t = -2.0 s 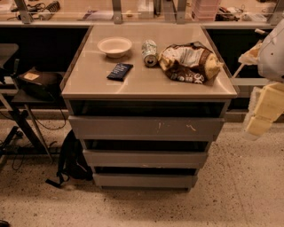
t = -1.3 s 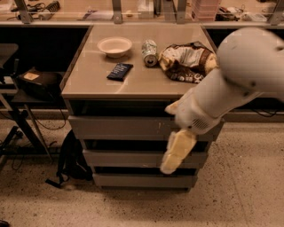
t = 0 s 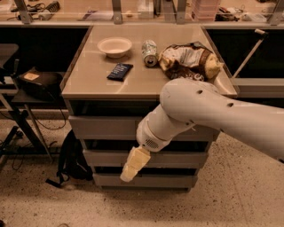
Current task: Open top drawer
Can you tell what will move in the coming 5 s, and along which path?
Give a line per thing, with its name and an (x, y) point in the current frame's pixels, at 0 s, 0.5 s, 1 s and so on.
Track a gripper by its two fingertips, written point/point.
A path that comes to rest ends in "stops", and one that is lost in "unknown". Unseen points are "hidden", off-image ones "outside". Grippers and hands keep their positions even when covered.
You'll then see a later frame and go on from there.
robot gripper with yellow fingers: (139, 125)/(125, 179) (148, 118)/(132, 162) (150, 118)/(134, 159) (152, 121)/(138, 161) (155, 121)/(143, 159) (155, 121)/(142, 158) (154, 118)/(142, 154) (153, 115)/(142, 150) (153, 112)/(142, 145) (151, 118)/(147, 135) (151, 122)/(149, 133)

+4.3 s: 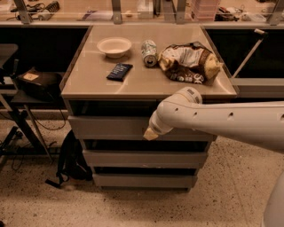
grey drawer with scratched front: (146, 111) (146, 112) (146, 113) (146, 114) (146, 115) (146, 118) (146, 120) (145, 123) (145, 127) stops
robot gripper with yellow fingers: (152, 115)/(146, 138) (151, 121)/(148, 133) (152, 123)/(149, 134) (152, 124)/(149, 135) (152, 125)/(149, 136) (153, 128)/(149, 140) (153, 131)/(149, 142) (154, 135)/(149, 146) (155, 139)/(150, 149) (157, 140)/(152, 150) (159, 141)/(154, 151)

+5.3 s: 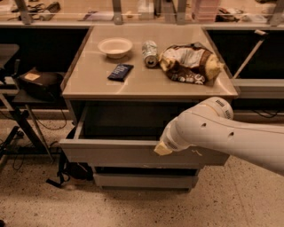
grey drawer with scratched front: (146, 129) (146, 131) (146, 131) (146, 133) (146, 135) (146, 136) (146, 136) (146, 137) (146, 139) (146, 141) (146, 141)
robot gripper with yellow fingers: (160, 142)/(156, 152) (161, 144)/(156, 154) (161, 144)/(157, 153) (162, 147)/(158, 156) (163, 149)/(158, 158) (164, 151)/(159, 160) (165, 150)/(160, 159) (165, 152)/(160, 161) (166, 153)/(161, 162) (167, 156)/(162, 165) (168, 157)/(163, 165)

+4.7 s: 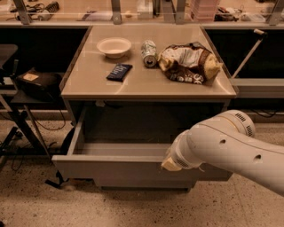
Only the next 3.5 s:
robot gripper with yellow fingers: (167, 157)/(162, 166) (168, 157)/(164, 165) (170, 157)/(166, 165) (187, 179)/(184, 186) (204, 201)/(203, 207) (216, 216)/(216, 221) (217, 216)/(216, 221) (225, 193)/(218, 225)

